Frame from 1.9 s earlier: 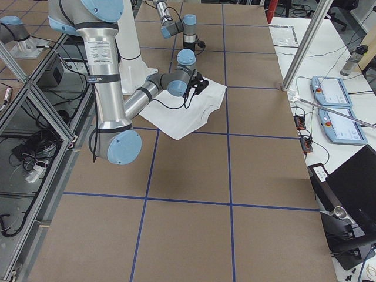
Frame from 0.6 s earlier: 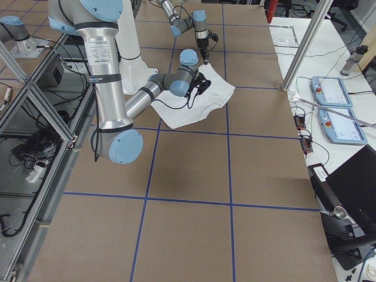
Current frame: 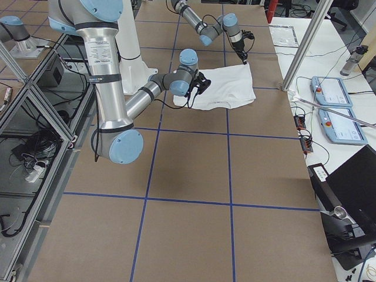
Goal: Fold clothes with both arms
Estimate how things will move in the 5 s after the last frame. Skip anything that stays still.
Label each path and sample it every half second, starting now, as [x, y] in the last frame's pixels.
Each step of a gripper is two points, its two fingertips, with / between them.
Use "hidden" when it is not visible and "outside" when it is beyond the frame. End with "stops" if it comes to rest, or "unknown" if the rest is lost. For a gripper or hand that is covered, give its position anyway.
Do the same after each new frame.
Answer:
robot's left gripper: [249, 65]/[249, 65] [247, 59]/[251, 61] [242, 55]/[246, 57] [241, 55]/[245, 57] [241, 55]/[244, 57] [239, 54]/[243, 55] [238, 53]/[242, 55] [232, 55]/[236, 56] [196, 65]/[200, 66] [176, 68]/[180, 71] [174, 70]/[178, 72]
robot's right gripper: [199, 86]/[189, 97] [196, 88]/[186, 98] [186, 91]/[176, 101] [185, 95]/[175, 103] [184, 97]/[176, 104] [183, 98]/[178, 103] [183, 98]/[182, 99] [182, 96]/[181, 97] [178, 95]/[177, 96] stops

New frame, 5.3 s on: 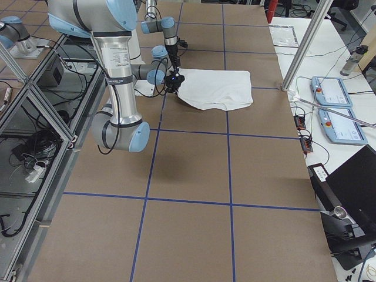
white garment: [214, 89] [214, 89] [212, 89] [206, 87] [206, 87] [207, 87] [210, 88] [213, 87] [215, 87] stops
robot's left gripper: [174, 70]/[178, 72] [176, 70]/[179, 72] [178, 71]/[178, 71] [171, 62]/[172, 62] [169, 52]/[169, 52] [190, 54]/[190, 55] [212, 56]/[212, 56] [225, 60]/[225, 60] [236, 56]/[238, 57] [234, 52]/[236, 54] [227, 35]/[225, 38]
robot's right gripper: [177, 94]/[177, 94] [177, 93]/[177, 94] [177, 93]/[177, 94] [170, 89]/[170, 90] [168, 80]/[167, 81] [192, 78]/[191, 78] [212, 82]/[212, 83] [227, 84]/[226, 85] [245, 91]/[240, 97] [252, 106]/[245, 117] [245, 136]/[243, 151]

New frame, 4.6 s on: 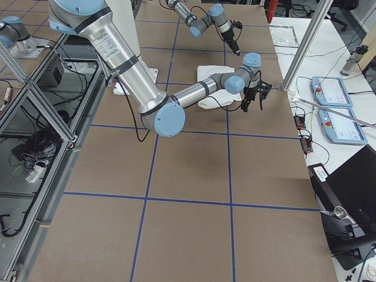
robot's left gripper: [233, 50]/[234, 53] [226, 30]/[224, 33] [222, 6]/[218, 9] outside/[214, 3] outside outside outside stops
robot's right gripper: [251, 110]/[245, 122] [243, 143]/[242, 160] [236, 169]/[239, 188] [226, 172]/[228, 192] [222, 174]/[224, 194] [221, 172]/[223, 192] [215, 176]/[216, 196] [216, 171]/[218, 190] [215, 168]/[218, 187] [214, 166]/[216, 185] [214, 165]/[217, 184]

